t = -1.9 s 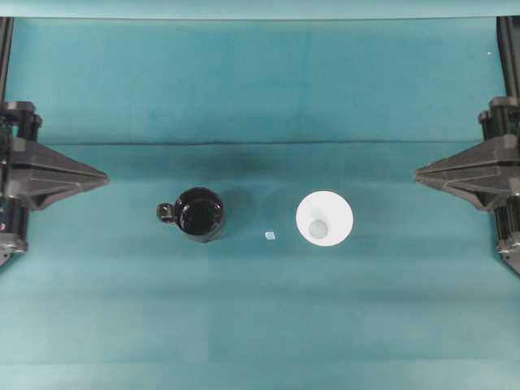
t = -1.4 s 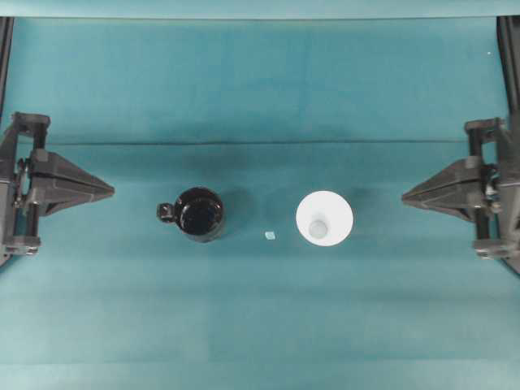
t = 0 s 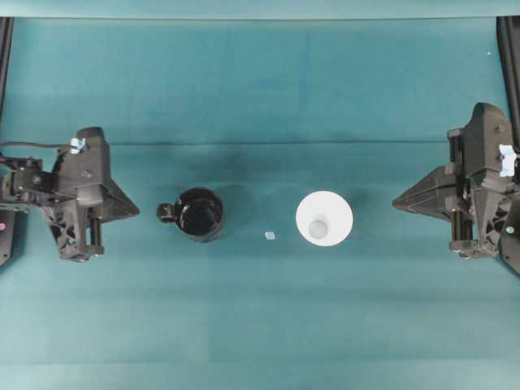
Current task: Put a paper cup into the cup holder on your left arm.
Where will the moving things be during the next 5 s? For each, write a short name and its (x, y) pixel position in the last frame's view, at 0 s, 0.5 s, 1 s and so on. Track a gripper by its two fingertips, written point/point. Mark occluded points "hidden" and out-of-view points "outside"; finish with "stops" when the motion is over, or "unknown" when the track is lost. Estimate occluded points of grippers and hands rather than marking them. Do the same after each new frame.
black cup holder with handle: (197, 214) (197, 214) (197, 214) (197, 214) (197, 214) (198, 214) (198, 216) (199, 218) (201, 219) (223, 214) (245, 212)
robot's left gripper: (138, 209)/(138, 211) (144, 207)/(145, 210) (145, 186)/(148, 234) (162, 186)/(166, 232) (169, 189)/(173, 234) (170, 190)/(174, 234) (171, 204)/(172, 219) (174, 209)/(175, 224) (174, 209)/(175, 224) (197, 201)/(197, 217) (231, 199)/(231, 215)

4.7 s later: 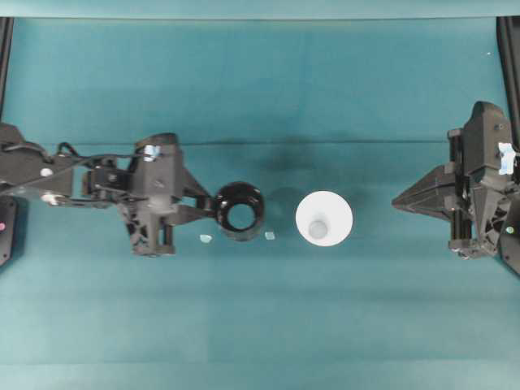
black cup holder with handle: (237, 211) (250, 212) (259, 212) (262, 213) (265, 214) stops
robot's left gripper: (214, 198)/(213, 214) (232, 199)/(232, 215) (236, 200)/(236, 216) (239, 200)/(239, 216) (242, 205)/(241, 221) (240, 205)/(240, 221) (241, 204)/(241, 219) (239, 189)/(238, 235) (234, 189)/(233, 235) (205, 194)/(205, 240) (197, 194)/(198, 241)
robot's right gripper: (398, 205)/(398, 202) (398, 205)/(398, 202) (398, 205)/(398, 202) (398, 205)/(398, 202) (399, 206)/(399, 202) (399, 206)/(399, 202) (399, 206)/(399, 202) (399, 206)/(399, 203) (392, 214)/(394, 199) (341, 219)/(356, 168) (325, 223)/(340, 175)

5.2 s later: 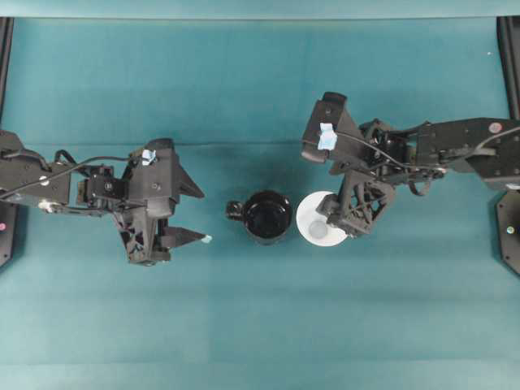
white paper cup: (324, 219) (324, 219) (322, 214) (317, 219) (318, 219) (319, 209) (303, 191) (289, 186) (276, 189) (271, 202) (270, 208)
robot's right gripper: (317, 217)/(334, 171) (316, 218)/(333, 174) (317, 205)/(324, 187) (320, 200)/(320, 200) (324, 201)/(324, 201) (328, 190)/(328, 190) (306, 165)/(306, 165) (298, 163)/(298, 162) (283, 167)/(283, 167) (273, 183)/(273, 183) (274, 186)/(275, 186)

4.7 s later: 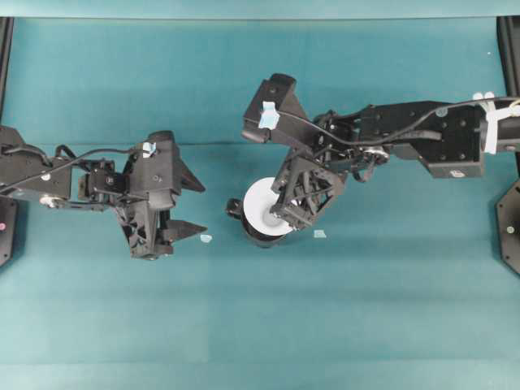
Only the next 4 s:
white paper cup: (271, 206) (269, 210) (266, 212) (266, 214) stops
robot's right gripper: (278, 186)/(278, 186) (274, 188)/(274, 188) (273, 193)/(273, 193) (272, 194)/(272, 194) (271, 198)/(273, 193) (263, 216)/(281, 179) (263, 216)/(281, 179) (266, 206)/(284, 168) (275, 201)/(293, 162)

